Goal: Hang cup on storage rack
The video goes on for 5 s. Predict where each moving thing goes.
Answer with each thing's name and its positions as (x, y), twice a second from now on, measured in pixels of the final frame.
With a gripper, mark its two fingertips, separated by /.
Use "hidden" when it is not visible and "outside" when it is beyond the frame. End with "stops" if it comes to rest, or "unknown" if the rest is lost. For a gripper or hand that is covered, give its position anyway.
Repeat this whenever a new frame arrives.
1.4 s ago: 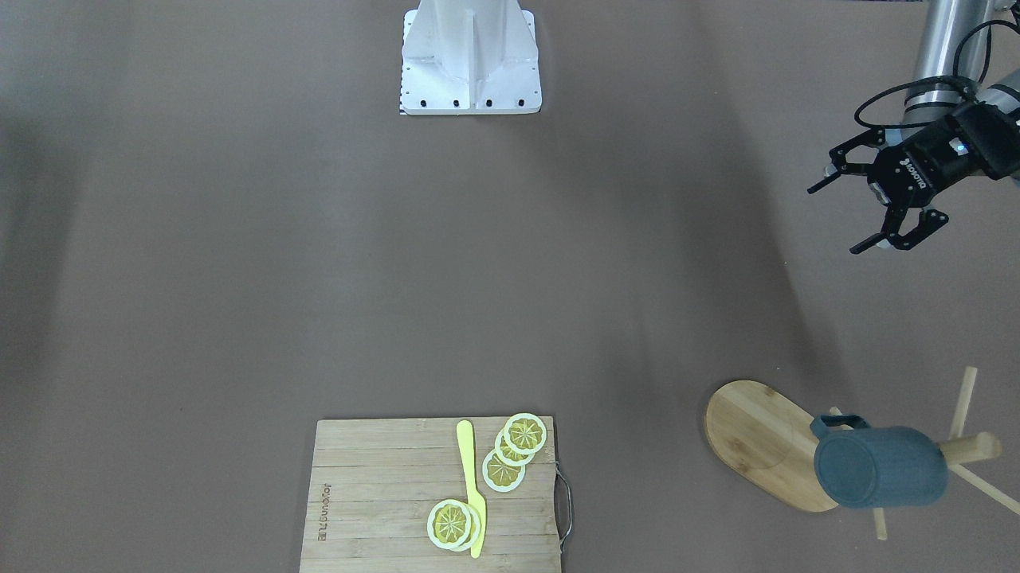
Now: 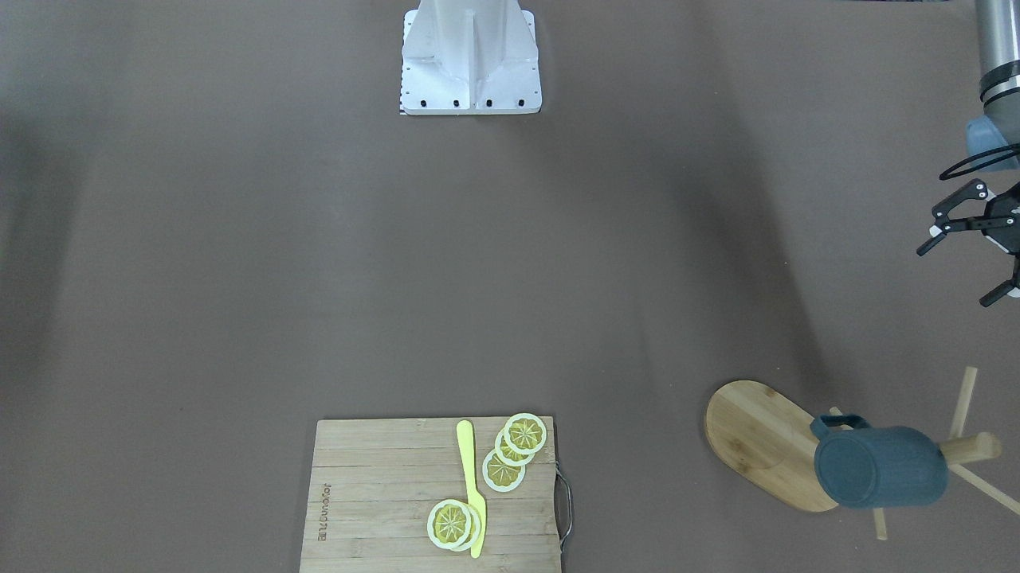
robot's left gripper: (977, 303)/(919, 256) (1009, 311)/(948, 271) outside/(978, 278) outside/(999, 287) outside outside outside outside outside stops

